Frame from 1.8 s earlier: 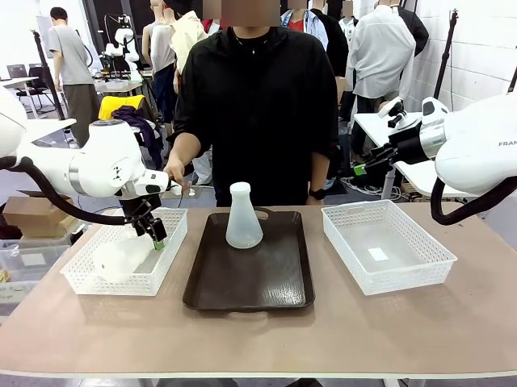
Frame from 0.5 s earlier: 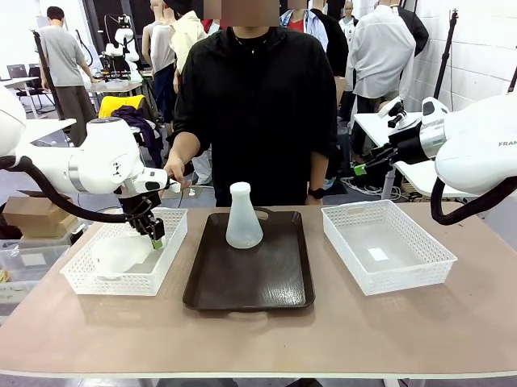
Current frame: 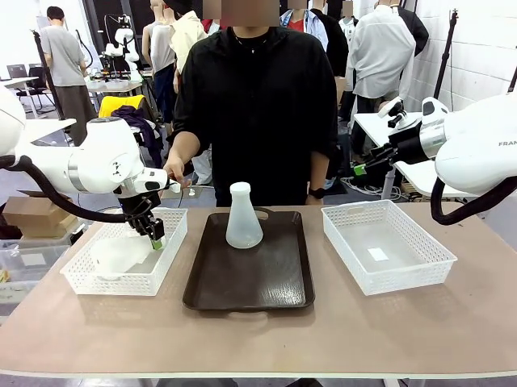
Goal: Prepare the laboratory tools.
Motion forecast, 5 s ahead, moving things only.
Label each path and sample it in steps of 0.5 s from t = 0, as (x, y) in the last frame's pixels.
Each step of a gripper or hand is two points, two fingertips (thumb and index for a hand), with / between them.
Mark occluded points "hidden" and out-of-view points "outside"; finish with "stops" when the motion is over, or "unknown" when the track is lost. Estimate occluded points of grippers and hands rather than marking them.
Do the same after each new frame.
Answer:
translucent white conical flask: (122, 252) (122, 252) (122, 252) (122, 252) (122, 252) (122, 239) (122, 208) (122, 178) (137, 171) (160, 183) (178, 200)
hand on the left: (184, 185)/(160, 195) (183, 184)/(160, 193) (239, 190)/(234, 205) (262, 190)/(265, 206) (261, 189)/(265, 205) (260, 191)/(262, 208) (262, 191)/(264, 208) (263, 192)/(266, 209) (266, 191)/(268, 209) stops
hand on the right: (307, 209)/(312, 219) (306, 209)/(311, 219) (299, 207)/(304, 218) (295, 206)/(300, 216) (299, 205)/(304, 215) (303, 205)/(308, 216) (304, 207)/(309, 217) stops
robot's left gripper: (159, 250)/(149, 244) (159, 250)/(149, 244) (159, 250)/(149, 244) (159, 250)/(149, 244) (159, 250)/(149, 244) (159, 249)/(149, 243) (166, 214)/(156, 210) (152, 146)/(151, 145) (145, 147)/(160, 144) (167, 150)/(180, 146) (185, 174)/(199, 167)

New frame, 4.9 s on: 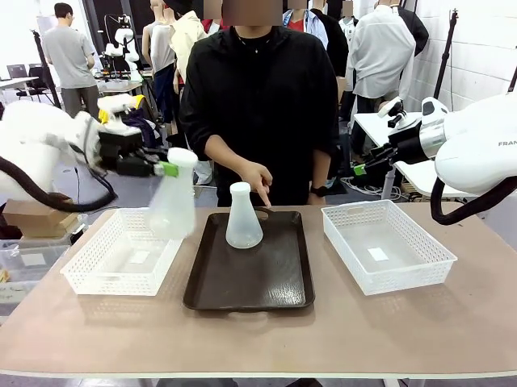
translucent white conical flask: (174, 197) (194, 214) (214, 232) (233, 250) (236, 252) (238, 255) (240, 257) (236, 256) stops
robot's left gripper: (175, 163)/(189, 157) (218, 206)/(229, 192) (223, 220)/(236, 204) (229, 230)/(243, 214) (240, 231)/(249, 216) (247, 239)/(255, 225) (247, 239)/(255, 225) (239, 241)/(252, 218) stops

